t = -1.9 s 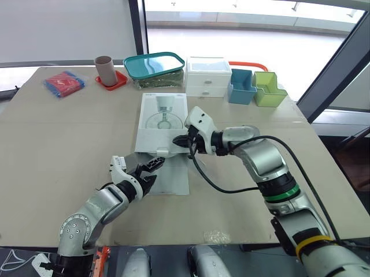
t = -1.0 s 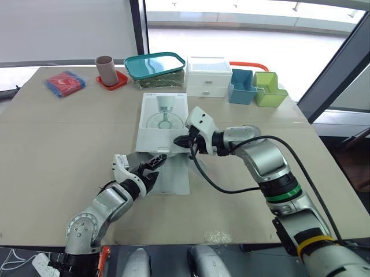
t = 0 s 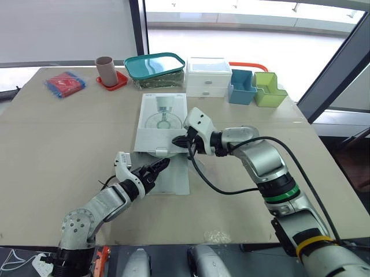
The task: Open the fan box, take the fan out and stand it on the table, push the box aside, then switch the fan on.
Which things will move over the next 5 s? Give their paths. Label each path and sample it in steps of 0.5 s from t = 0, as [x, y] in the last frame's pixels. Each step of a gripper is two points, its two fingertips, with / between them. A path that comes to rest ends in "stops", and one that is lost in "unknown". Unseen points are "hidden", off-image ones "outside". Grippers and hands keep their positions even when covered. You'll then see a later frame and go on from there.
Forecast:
mint green desk fan: [162, 134] [162, 134] [162, 134] [162, 134] [162, 134] [162, 134] [162, 134] [162, 134] [161, 136] [159, 140] [159, 145]
left gripper: [169, 159]/[168, 162] [166, 159]/[165, 162] [162, 159]/[161, 162] [163, 156]/[163, 159] [163, 153]/[163, 157] [166, 151]/[165, 154] [168, 148]/[167, 151] [167, 150]/[166, 153] [163, 154]/[162, 157] [158, 160]/[157, 163] [153, 169]/[153, 172]

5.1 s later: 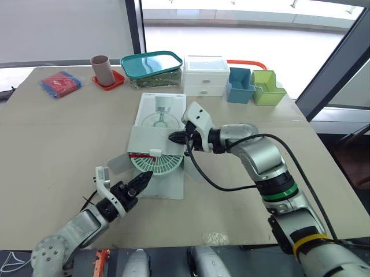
mint green desk fan: [158, 146] [157, 160] [155, 165] [155, 165] [155, 167] [156, 176] [158, 185] [157, 194] [154, 198] stops
left gripper: [153, 171]/[152, 174] [151, 189]/[150, 191] [151, 198]/[150, 200] [144, 186]/[144, 189] [135, 178]/[135, 181] [136, 189]/[136, 192] [137, 199]/[136, 202] [135, 209]/[133, 212] [128, 213]/[127, 216] [122, 215]/[121, 218] [106, 216]/[112, 228]

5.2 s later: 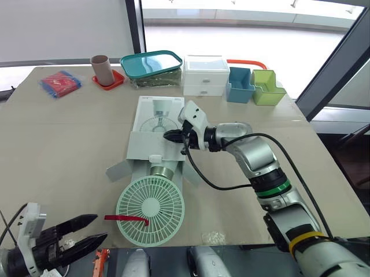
mint green desk fan: [153, 200] [152, 200] [151, 201] [151, 201] [154, 200] [157, 199] [161, 198] [161, 198] [161, 198] [160, 202] [160, 211]
left gripper: [98, 216]/[108, 234] [104, 203]/[114, 233] [104, 197]/[109, 225] [109, 196]/[113, 220] [117, 199]/[120, 218] [127, 201]/[128, 218] [136, 204]/[135, 218] [140, 203]/[138, 216] [142, 201]/[139, 215] [143, 203]/[139, 218] [141, 212]/[136, 229]

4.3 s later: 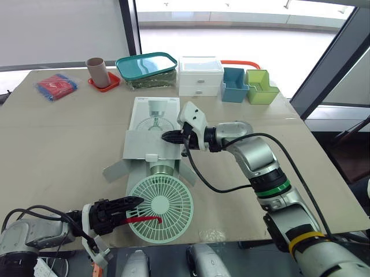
mint green desk fan: [161, 198] [160, 207] [159, 216] [163, 202] [161, 189] [127, 188] [85, 192] [52, 181] [47, 156] [48, 140] [52, 129]
left gripper: [144, 200]/[140, 214] [142, 208]/[137, 224] [139, 217]/[135, 235] [142, 198]/[138, 220] [140, 184]/[140, 212] [106, 191]/[116, 214] [39, 213]/[78, 218] [0, 201]/[38, 200] [2, 171]/[35, 165] [6, 145]/[35, 138] [11, 126]/[41, 123]
right gripper: [161, 136]/[162, 137] [161, 135]/[162, 137] [161, 134]/[161, 136] [158, 135]/[159, 137] [157, 135]/[157, 137] [152, 133]/[153, 134] [147, 133]/[148, 134] [146, 132]/[147, 134] [146, 129]/[146, 131] [153, 123]/[150, 140] [161, 120]/[154, 148]

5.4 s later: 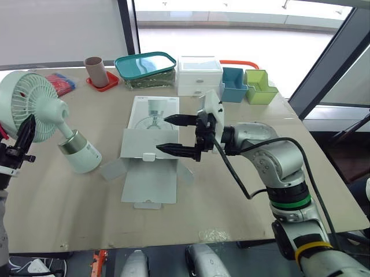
mint green desk fan: [46, 120] [59, 125] [62, 129] stops
white cardboard fan box: [150, 145] [152, 145] [152, 145] [152, 145] [152, 145] [152, 145] [153, 146] [155, 147] [159, 146] [191, 145] [229, 147]
left gripper: [3, 122]/[33, 114] [24, 129]/[64, 128] [21, 133]/[60, 130] [20, 134]/[51, 128] [88, 123]/[114, 144] [113, 158]/[131, 182] [121, 167]/[139, 190] [126, 170]/[144, 194] [130, 174]/[148, 198] [136, 174]/[152, 198] [143, 173]/[157, 197]
right gripper: [164, 119]/[156, 147] [167, 120]/[158, 147] [167, 121]/[159, 148] [168, 122]/[160, 149] [175, 120]/[166, 145] [188, 137]/[177, 162] [186, 155]/[176, 174] [186, 155]/[181, 166] [188, 154]/[187, 157] [218, 154]/[217, 158] [256, 158]/[255, 162]

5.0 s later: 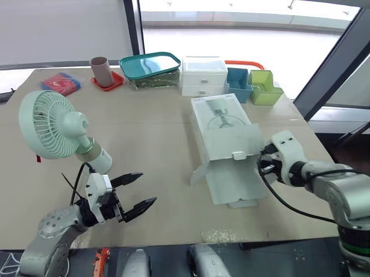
white cardboard fan box: [229, 147] [241, 151] stops
left gripper: [143, 173]/[157, 197] [147, 168]/[161, 192] [149, 167]/[162, 191] [141, 171]/[156, 194] [124, 179]/[145, 201] [77, 171]/[108, 181] [32, 154]/[69, 153] [14, 148]/[51, 141] [21, 141]/[57, 136] [32, 143]/[58, 136] [37, 142]/[62, 134]
right gripper: [256, 158]/[255, 162] [275, 158]/[270, 166] [278, 143]/[259, 166] [248, 105]/[229, 131] [191, 125]/[179, 152] [170, 130]/[162, 156] [164, 126]/[157, 153] [165, 129]/[158, 155] stops

